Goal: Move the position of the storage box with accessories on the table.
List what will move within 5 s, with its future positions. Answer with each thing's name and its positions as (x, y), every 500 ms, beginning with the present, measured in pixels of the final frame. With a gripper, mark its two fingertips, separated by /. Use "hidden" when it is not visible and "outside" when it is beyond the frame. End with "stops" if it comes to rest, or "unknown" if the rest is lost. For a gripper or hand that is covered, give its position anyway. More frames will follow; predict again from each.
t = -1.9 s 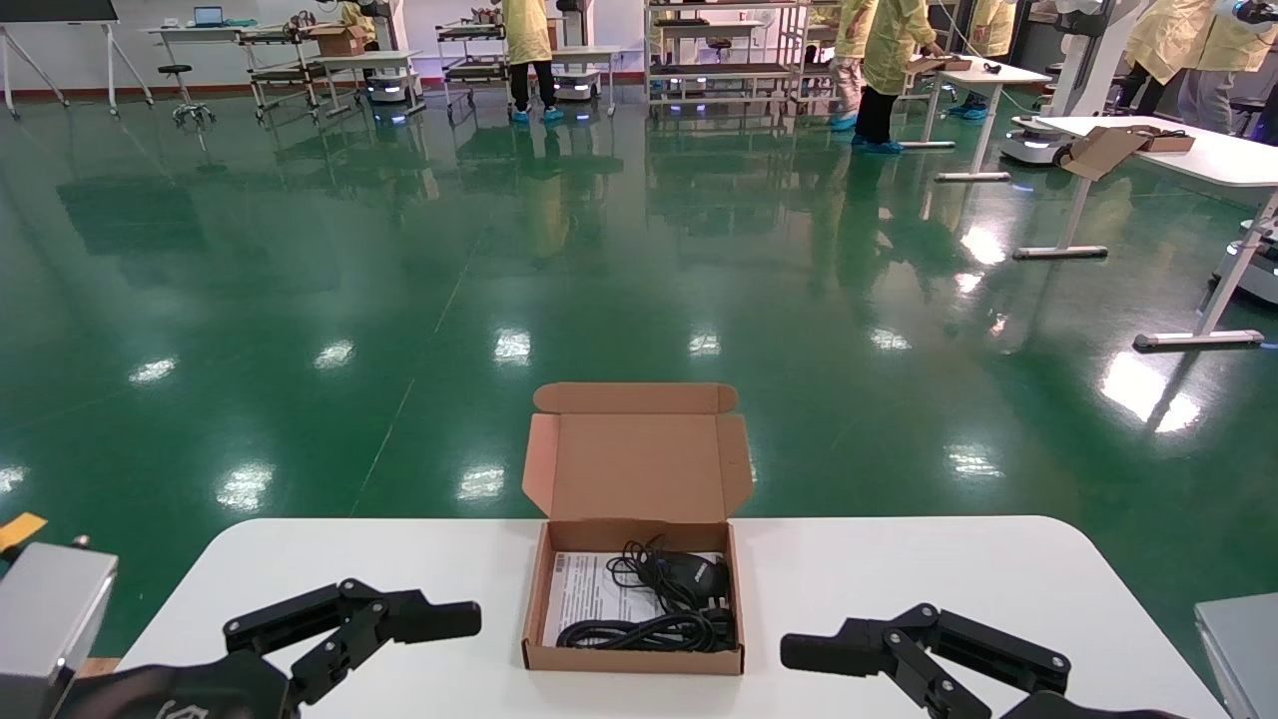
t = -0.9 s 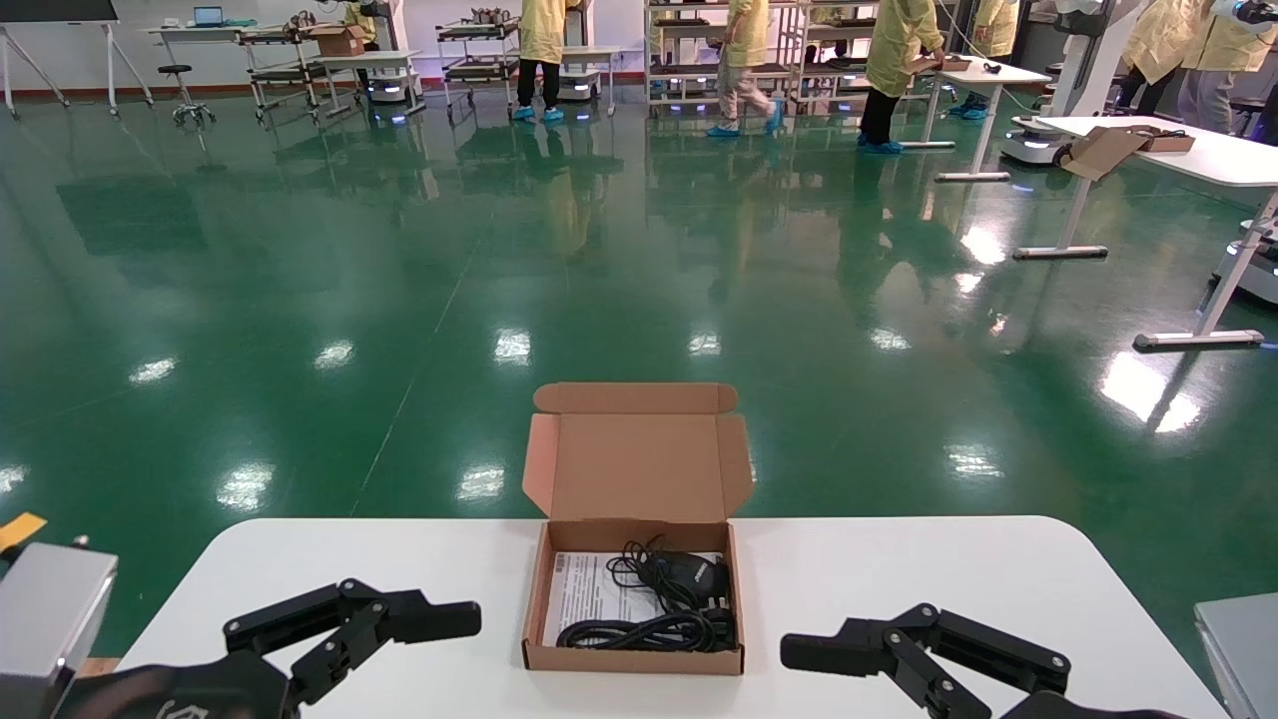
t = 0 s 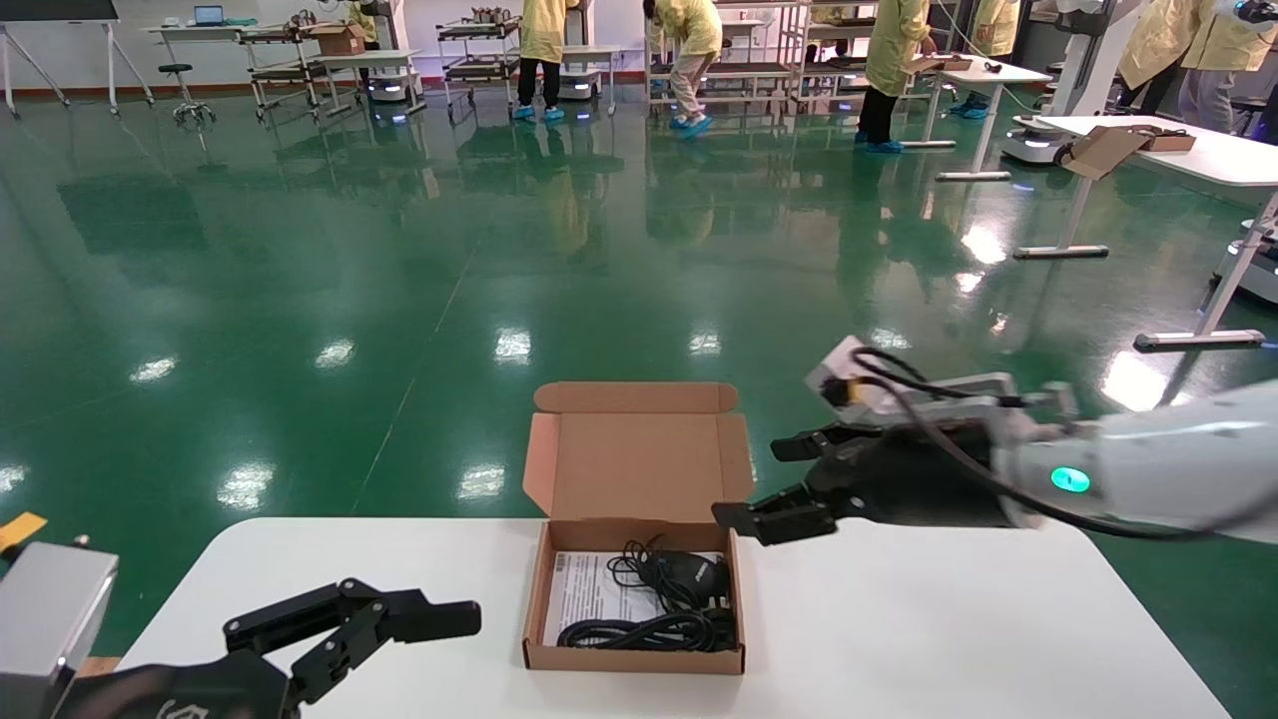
open cardboard box with accessories: (637, 543) (637, 543) (637, 543) (637, 543) (637, 543) (637, 543) (640, 545) (644, 547) (648, 549) (652, 549) (663, 543)
robot's right gripper: (725, 526)/(769, 475) (720, 590)/(772, 553) (712, 601)/(766, 567) (757, 575)/(813, 549) (770, 546)/(832, 549) (723, 582)/(785, 585) (725, 602)/(787, 605) (731, 601)/(786, 604) (742, 598)/(773, 600) (758, 585)/(767, 585) (778, 568)/(782, 568)

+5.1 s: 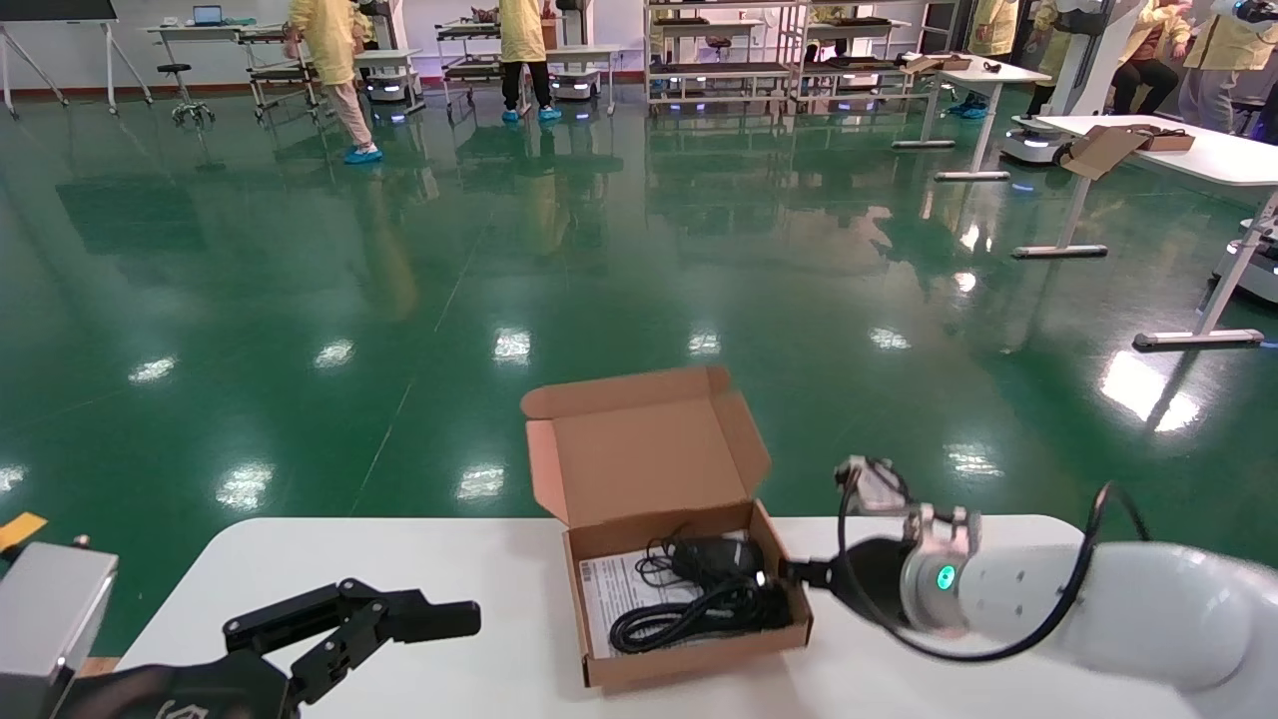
open cardboard box with accessories: (665, 541) (749, 415) (930, 372) (1029, 458) (1049, 505) (1054, 535) (1014, 531) (1014, 551) (1013, 562) (1012, 555) (1024, 560)
robot's right gripper: (784, 556)/(788, 556) (882, 450)/(886, 450) (1065, 407)/(1069, 407) (1182, 504)/(1188, 504) (1211, 606)/(1216, 607) (1189, 606)/(1194, 606) (1140, 603)/(1145, 604) (1156, 621)/(1160, 621) (1159, 626)/(1163, 626) (1161, 618)/(1165, 617) (1173, 631)/(1177, 630)

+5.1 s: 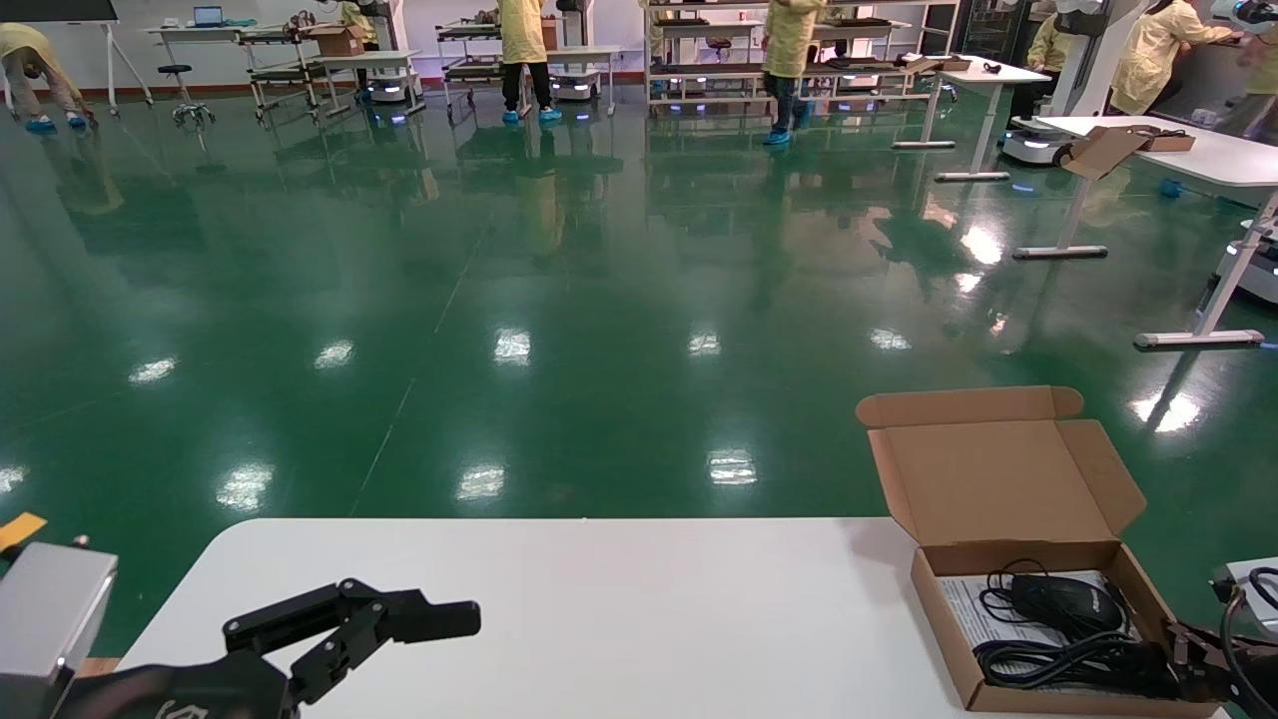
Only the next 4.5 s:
robot's right gripper: (1174, 634)/(1178, 633) (1171, 635)/(1177, 635) (1178, 607)/(1203, 604) (1127, 529)/(1184, 527) (1080, 477)/(1144, 481) (1041, 461)/(1103, 457) (963, 457)/(1013, 432) (889, 518)/(926, 457) outside/(842, 579) outside

